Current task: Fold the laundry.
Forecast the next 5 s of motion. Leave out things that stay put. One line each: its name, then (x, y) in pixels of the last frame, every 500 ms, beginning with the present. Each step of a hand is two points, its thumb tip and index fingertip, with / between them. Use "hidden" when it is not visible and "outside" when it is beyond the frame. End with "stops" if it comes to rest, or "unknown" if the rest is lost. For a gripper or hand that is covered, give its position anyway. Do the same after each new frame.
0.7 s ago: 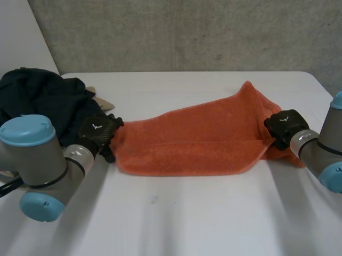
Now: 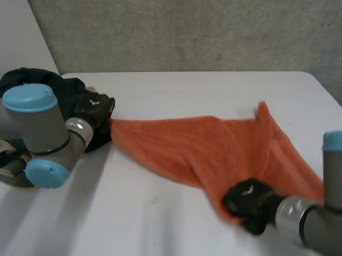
orange towel: (227, 157) (210, 140) (193, 123) (175, 69) (182, 99) (187, 127) (192, 126) (213, 121) (210, 91) (190, 96) (179, 119)
left robot hand: (107, 125)/(113, 113) outside outside (92, 44)/(95, 29) (94, 57)/(104, 47) (99, 84)/(115, 76) (117, 145)/(123, 120) (116, 135)/(123, 121) (106, 85)/(111, 75) (100, 102)/(106, 84) (106, 139)/(115, 112)
right robot hand: (244, 224)/(231, 210) (241, 171)/(231, 157) (238, 118)/(232, 105) (265, 54)/(261, 39) (265, 115)/(258, 90) (266, 154)/(257, 125) (271, 129)/(267, 120) (302, 80)/(298, 69) (291, 73)/(287, 62) (278, 87)/(274, 76) (268, 93)/(263, 82)

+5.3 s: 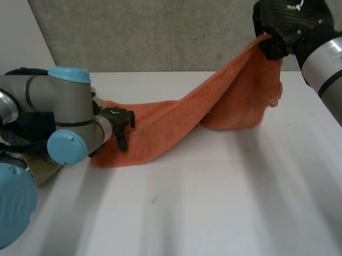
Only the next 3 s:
orange towel: (194, 110) (219, 102) (199, 19) (194, 87) (194, 116) (192, 115) (207, 163)
left robot hand: (124, 150)/(133, 127) (141, 145)/(147, 126) outside (105, 132)/(111, 120) (104, 128)/(112, 116) (98, 131)/(104, 119) (96, 199)/(113, 183)
right robot hand: (262, 47)/(259, 36) (271, 25)/(267, 13) outside (278, 143)/(275, 134) (292, 143)/(288, 134) (298, 140)/(293, 132) (333, 175)/(323, 165)

